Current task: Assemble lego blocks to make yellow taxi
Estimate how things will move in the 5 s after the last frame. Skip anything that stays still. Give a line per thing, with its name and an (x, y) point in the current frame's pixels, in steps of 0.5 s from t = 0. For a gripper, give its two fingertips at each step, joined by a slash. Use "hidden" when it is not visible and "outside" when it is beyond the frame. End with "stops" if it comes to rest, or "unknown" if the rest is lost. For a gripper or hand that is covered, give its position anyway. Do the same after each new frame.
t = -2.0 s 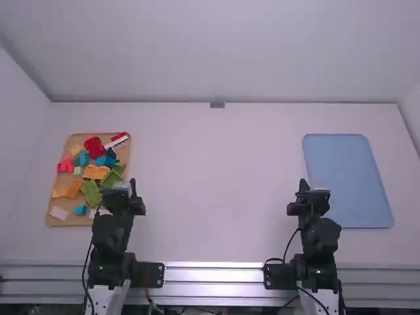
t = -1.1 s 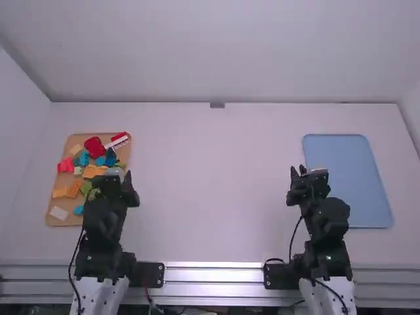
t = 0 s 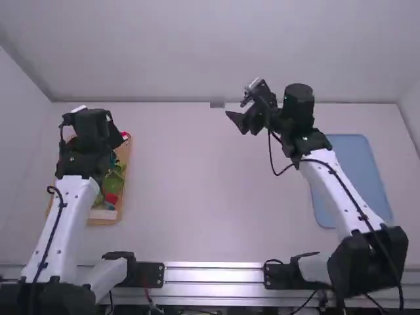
yellow wheeled car base: hidden (96, 173) (96, 173) (96, 173) (96, 173) (96, 173) (97, 173) (96, 174) (93, 175) (88, 175) (85, 175)
robot's left gripper: (83, 143)/(108, 130) (57, 153)/(83, 133) (46, 163)/(71, 142) (79, 153)/(98, 133) (84, 164)/(98, 141) (92, 177)/(104, 158) (96, 182)/(105, 166) (98, 185)/(106, 169) (92, 187)/(99, 170) (87, 188)/(94, 171) (83, 187)/(92, 168)
robot's right gripper: (227, 112)/(245, 93) (206, 115)/(220, 91) stops

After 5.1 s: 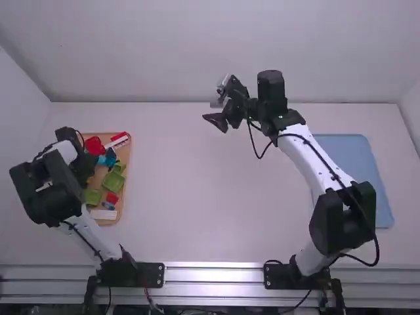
yellow wheeled car base: (84, 175) (84, 175) (84, 176) hidden (200, 171) (216, 186) (220, 194) stops
robot's left gripper: (83, 186)/(91, 169) (82, 186)/(89, 170) (83, 187)/(89, 175) (101, 154)/(114, 146) (178, 163)/(189, 173) (207, 179)/(210, 193) (214, 185)/(212, 203) (210, 173)/(215, 197) (161, 148)/(183, 160) (89, 169)/(116, 154) (61, 190)/(79, 164)
robot's right gripper: (204, 116)/(217, 92) (204, 117)/(217, 93) (204, 117)/(217, 93) (207, 115)/(221, 91) (213, 110)/(228, 87) (215, 107)/(231, 86) (214, 108)/(230, 86) (216, 123)/(222, 96) (213, 128)/(213, 100) (205, 131)/(206, 104) (205, 130)/(208, 103)

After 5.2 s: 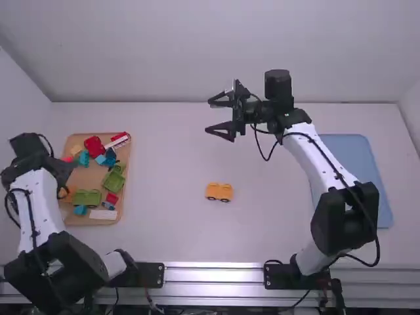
flat yellow brick: (59, 192) (59, 192) (59, 192) hidden hidden hidden hidden hidden (63, 157) (126, 134) (175, 129)
robot's left gripper: (45, 203)/(61, 175) (34, 189)/(52, 163) (47, 197)/(58, 177) (51, 202)/(60, 183) (61, 205)/(67, 191) (59, 198)/(63, 190) (59, 198)/(62, 190) (62, 196)/(65, 189) (49, 160)/(54, 152) (129, 135)/(136, 137) (182, 132)/(186, 138)
robot's right gripper: (206, 129)/(209, 102) (206, 128)/(209, 100) (207, 128)/(209, 100) (206, 127)/(210, 100) (206, 127)/(210, 100) (206, 127)/(210, 100) (206, 127)/(210, 100) (206, 127)/(210, 98) (195, 118)/(207, 94) (196, 120)/(205, 100) (207, 136)/(202, 119)

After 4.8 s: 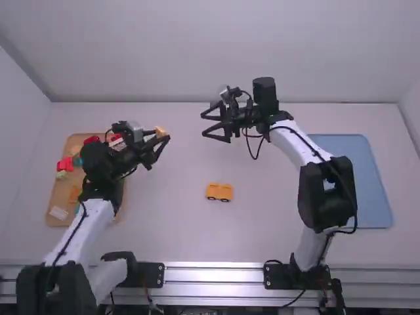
flat yellow brick: (161, 132) (192, 127) (203, 127) (207, 130) (210, 130) (209, 128) (212, 131) (228, 148) (245, 166) (256, 182) (257, 191)
robot's left gripper: (161, 132)/(167, 137) (200, 126)/(202, 132) (213, 136)/(214, 142) (214, 136)/(214, 143) (213, 132)/(214, 139) (213, 129)/(214, 136) (211, 119)/(215, 143) (206, 129)/(215, 144) (195, 124)/(211, 136) stops
robot's right gripper: (203, 133)/(201, 116) (210, 146)/(206, 132) (210, 143)/(207, 124) (207, 140)/(205, 129) (207, 136)/(204, 124) (206, 132)/(205, 124) (207, 130)/(205, 123) (218, 115)/(223, 111) (244, 161)/(252, 160) (256, 177)/(262, 180) (258, 186)/(260, 193)

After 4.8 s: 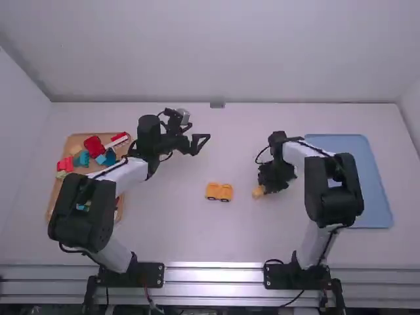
robot's left gripper: (192, 124)/(209, 136) (192, 124)/(209, 136) (192, 124)/(209, 136) (192, 124)/(209, 136) (192, 124)/(209, 136) (192, 125)/(209, 136) (192, 125)/(209, 136) (192, 126)/(209, 138) (210, 144)/(212, 169) (211, 149)/(211, 175) (211, 155)/(210, 181)
robot's right gripper: (261, 186)/(265, 192) (256, 186)/(257, 192) (260, 188)/(261, 195) (259, 185)/(262, 199) (259, 177)/(264, 199) (265, 131)/(278, 155) (263, 111)/(287, 125) (243, 140)/(251, 121) (256, 166)/(249, 141) (260, 179)/(254, 152) (252, 190)/(249, 164)

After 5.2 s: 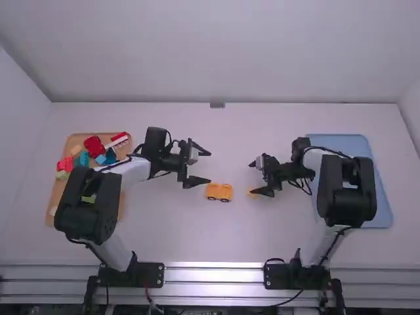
flat yellow brick: (253, 192) (253, 192) (253, 192) (253, 192) (252, 192) (248, 188) (243, 186) (240, 185) (236, 185) (227, 188) (226, 188)
robot's left gripper: (211, 155)/(210, 181) (211, 154)/(211, 180) (211, 154)/(211, 180) (211, 155)/(211, 181) (211, 161)/(211, 187) (217, 175)/(216, 199) (222, 179)/(220, 204) (219, 185)/(219, 204) (219, 187)/(219, 201) stops
robot's right gripper: (251, 191)/(250, 167) (254, 196)/(257, 173) (251, 201)/(255, 182) (252, 198)/(255, 187) (252, 195)/(253, 189) (250, 189)/(251, 183) (244, 189)/(244, 183) (242, 190)/(241, 184) (237, 188)/(236, 182) (232, 189)/(232, 183) (229, 191)/(228, 184)

